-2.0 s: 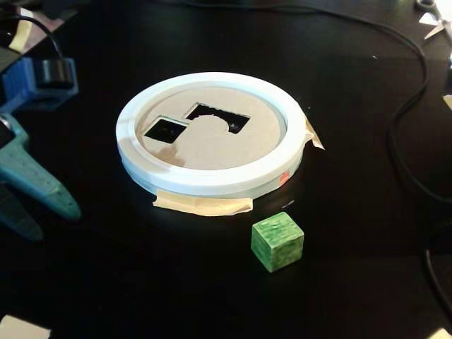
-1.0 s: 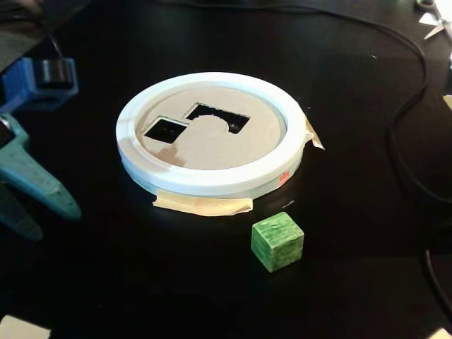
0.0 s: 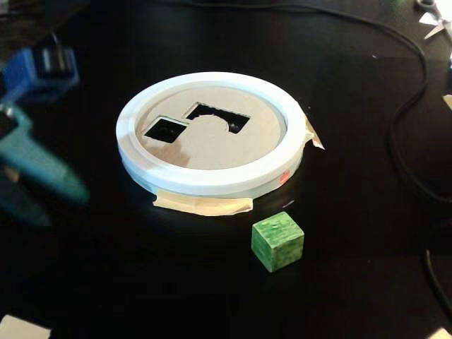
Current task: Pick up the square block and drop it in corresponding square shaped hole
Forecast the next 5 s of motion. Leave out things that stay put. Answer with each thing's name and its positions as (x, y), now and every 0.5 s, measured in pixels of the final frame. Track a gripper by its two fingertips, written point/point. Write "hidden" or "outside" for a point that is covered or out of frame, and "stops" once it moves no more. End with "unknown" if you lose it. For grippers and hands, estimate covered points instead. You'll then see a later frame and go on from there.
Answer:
green wooden cube: (278, 242) (278, 242) (278, 242) (278, 242) (278, 242) (276, 240) (267, 232) (266, 225) (253, 172) (224, 146) (193, 129)
gripper: (64, 226)/(96, 205) (103, 144)/(135, 118) (228, 154)/(271, 159) (269, 209)/(312, 230) (268, 223)/(310, 247) (268, 224)/(294, 239) (262, 234)/(285, 249) (263, 230)/(280, 240) (258, 179)/(275, 186) (171, 86)/(191, 90) (152, 94)/(172, 98)

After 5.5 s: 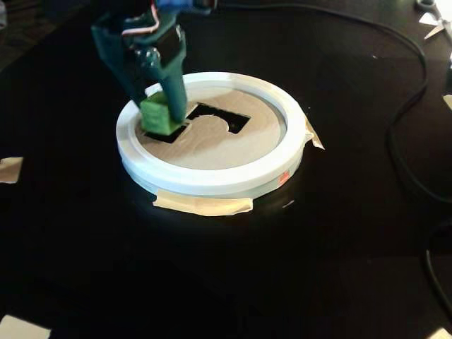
green wooden cube: (162, 113) (161, 120) (165, 125) (165, 125) (165, 125) (165, 125) (165, 127) stops
gripper: (153, 120)/(172, 124) (152, 127)/(170, 131) (152, 114)/(198, 120) (152, 104)/(200, 109) (169, 127)/(216, 133) (167, 136)/(212, 144) (168, 137)/(213, 143) (154, 111)/(204, 111) (89, 147)/(132, 138) (66, 219)/(90, 203) (67, 228)/(92, 215)

